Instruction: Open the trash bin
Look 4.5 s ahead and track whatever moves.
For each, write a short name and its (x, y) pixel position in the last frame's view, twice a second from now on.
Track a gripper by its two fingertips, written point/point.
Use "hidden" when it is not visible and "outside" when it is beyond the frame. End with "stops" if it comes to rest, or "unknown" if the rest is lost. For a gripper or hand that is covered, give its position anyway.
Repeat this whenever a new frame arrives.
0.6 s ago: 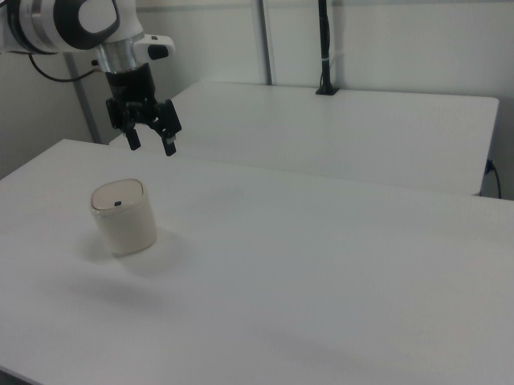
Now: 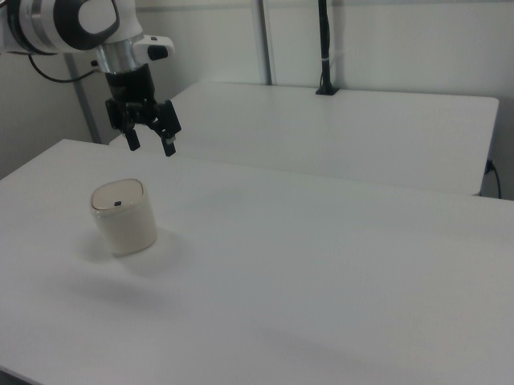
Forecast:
cream trash bin lid: (117, 194) (117, 194) (117, 194) (117, 194) (117, 194) (117, 194) (116, 193) (113, 184) (111, 173) (109, 167)
gripper: (171, 155)/(138, 150) (166, 158)/(145, 155) (152, 165)/(152, 165) (135, 184)/(134, 184) (127, 189)/(126, 189) (122, 201)/(121, 201) (121, 201)/(120, 201) (140, 172)/(139, 172) (161, 159)/(160, 159) (167, 159)/(150, 157)

